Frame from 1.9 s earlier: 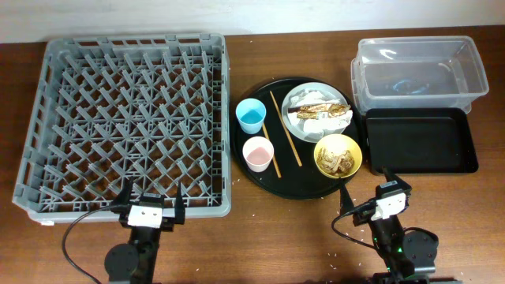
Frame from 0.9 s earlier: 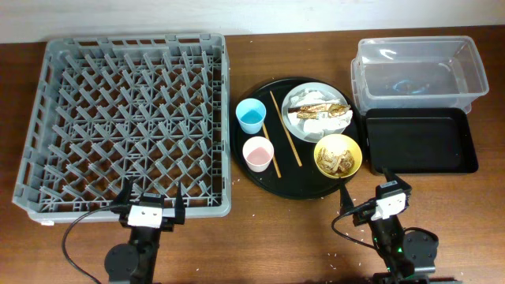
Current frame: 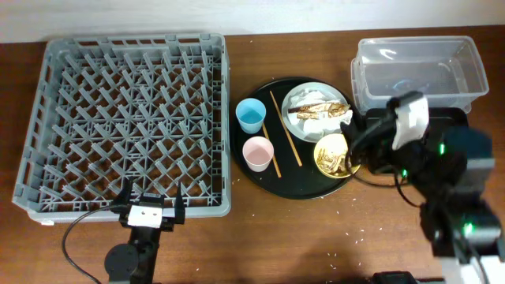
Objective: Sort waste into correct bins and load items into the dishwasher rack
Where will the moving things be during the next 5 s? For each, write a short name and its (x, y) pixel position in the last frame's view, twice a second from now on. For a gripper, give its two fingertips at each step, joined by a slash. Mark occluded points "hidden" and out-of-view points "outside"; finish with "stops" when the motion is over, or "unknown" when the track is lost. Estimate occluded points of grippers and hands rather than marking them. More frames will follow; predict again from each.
yellow bowl: (338, 156) (338, 156) (338, 156) (338, 156) (338, 156) (336, 157) (336, 157) (336, 157) (337, 157) (342, 138) (379, 128)
gold wrapper: (320, 110) (320, 110) (320, 110) (331, 90) hidden (359, 20) (408, 62) (421, 73) stops
crumpled white napkin: (326, 121) (326, 121) (324, 122) (380, 54) (381, 83) (381, 89) (381, 89) hidden (381, 89) stops
crumpled white napkin: (306, 104) (306, 104) (306, 104) (302, 105) (302, 106) (329, 85) (391, 83) hidden (405, 84) stops
food scraps: (335, 162) (335, 162) (335, 162) (335, 162) (335, 162) (335, 162) (335, 163) (335, 163) (335, 163) (342, 143) (385, 149)
robot's right gripper: (342, 123)/(385, 105) (299, 103)/(328, 101) (312, 121)/(312, 121) (394, 33)/(394, 33) (312, 84)/(335, 92) (331, 86)/(331, 86) (389, 65)/(421, 83) (317, 122)/(346, 126) (312, 162)/(318, 161) (319, 140)/(319, 140) (404, 124)/(404, 124)

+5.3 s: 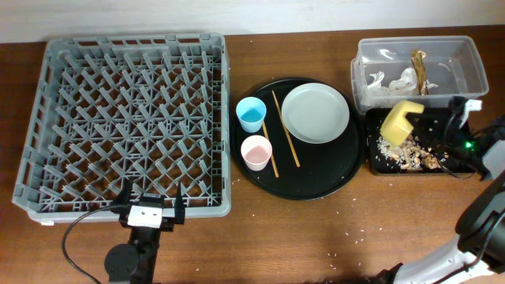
pink cup: (256, 152) (256, 152) (256, 152) (256, 152) (255, 152) (263, 116) (229, 106) (202, 89) (192, 118) (177, 159) (177, 163)
yellow bowl: (402, 122) (350, 149) (320, 165) (323, 165) (327, 166) stops
robot's left gripper: (134, 178)/(178, 183) (134, 178)/(178, 183) (134, 178)/(178, 183) (118, 139)/(168, 148) (148, 127)/(187, 133) (191, 114)/(218, 117) (227, 109)/(224, 106) (224, 101)/(226, 100) (183, 115)/(210, 118) (162, 155)/(189, 152) (158, 127)/(194, 124)
robot's right gripper: (406, 115)/(406, 116) (410, 109)/(409, 109) (310, 167)/(310, 167) (282, 134)/(299, 133) (264, 155)/(269, 155) (285, 112)/(285, 112) (232, 111)/(232, 111) (238, 104)/(248, 109) (314, 119)/(347, 123) (314, 121)/(348, 125) (265, 83)/(292, 88)

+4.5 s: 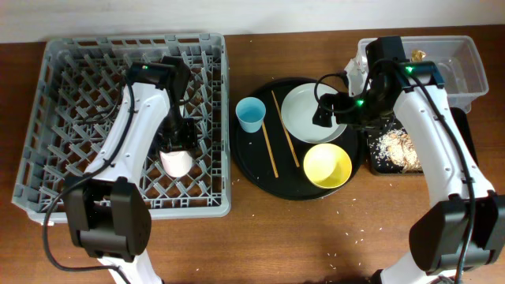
blue cup: (251, 115) (253, 114) (253, 109) (248, 97) (243, 85) (203, 118) hidden (187, 130) stops
yellow bowl: (327, 166) (327, 166) (327, 166) (327, 166) (327, 166) (327, 166) (327, 166) (326, 167) (279, 126) (224, 78) (187, 46)
robot's left gripper: (163, 156)/(189, 154) (155, 121)/(192, 117) (157, 109)/(193, 101) (252, 83)/(252, 76) (255, 85)/(257, 80) (169, 127)/(192, 126) (218, 99)/(251, 103) (313, 158)/(316, 160) (161, 36)/(161, 36) (180, 52)/(180, 52) (176, 46)/(176, 46)
robot's right gripper: (314, 121)/(348, 125) (258, 84)/(284, 90) (275, 114)/(275, 114) (259, 83)/(259, 83) (254, 81)/(266, 85) (274, 111)/(304, 115) (356, 91)/(387, 104) (382, 104)/(415, 122) (384, 106)/(418, 124) stops

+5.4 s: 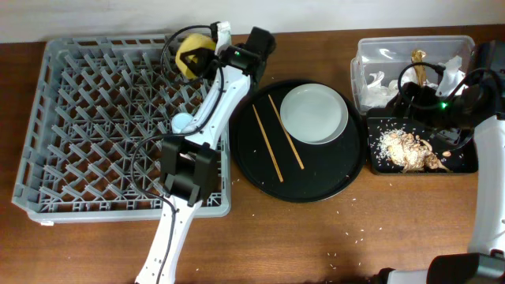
yellow bowl: (194, 55) (205, 75) stops
grey plate: (314, 114) (314, 114) (316, 118) (318, 121) hidden hidden (164, 63) stops
wooden chopstick: (286, 132) (286, 132) (286, 132) (286, 132) (286, 132) (286, 132) (286, 132) (286, 132) (286, 132) (287, 122) (259, 108)
robot's left gripper: (182, 57)/(189, 59) (248, 70)/(283, 77) (285, 112)/(294, 114) (291, 112)/(291, 112) (123, 30)/(123, 30) (135, 42)/(135, 42) (149, 44)/(173, 45) (279, 121)/(303, 129) (283, 136)/(301, 139) (294, 140)/(294, 140) (262, 75)/(262, 75)

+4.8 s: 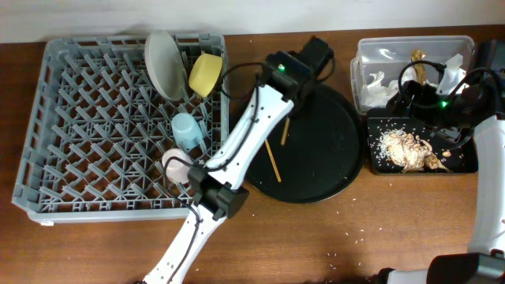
wooden chopstick: (290, 108) (212, 109) (215, 125) (215, 131) stops
wooden chopstick: (267, 143) (267, 143) (267, 143) (267, 143) (250, 139) (222, 134) (210, 138) stops
robot's left gripper: (295, 112)/(295, 112) (214, 108)/(214, 108) (222, 112)/(240, 114) (260, 130)/(273, 131) (269, 134)/(269, 134) (221, 100)/(221, 100) (189, 76)/(218, 74) (161, 65)/(212, 60) (161, 66)/(212, 61) (161, 66)/(212, 61) (153, 46)/(207, 48)
robot's right gripper: (388, 105)/(423, 123) (388, 105)/(423, 123) (388, 105)/(423, 123) (388, 105)/(423, 123) (388, 105)/(423, 123) (388, 105)/(423, 123) (388, 105)/(423, 123) (376, 104)/(418, 113) (358, 145)/(401, 141) (350, 172)/(389, 170) (350, 172)/(389, 170)

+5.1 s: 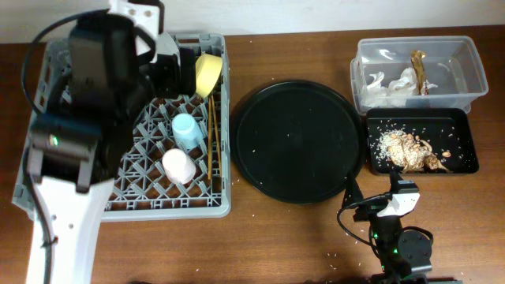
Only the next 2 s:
robot's left gripper: (137, 42)/(193, 49) (118, 174)/(164, 175) (117, 183)/(162, 181) stops

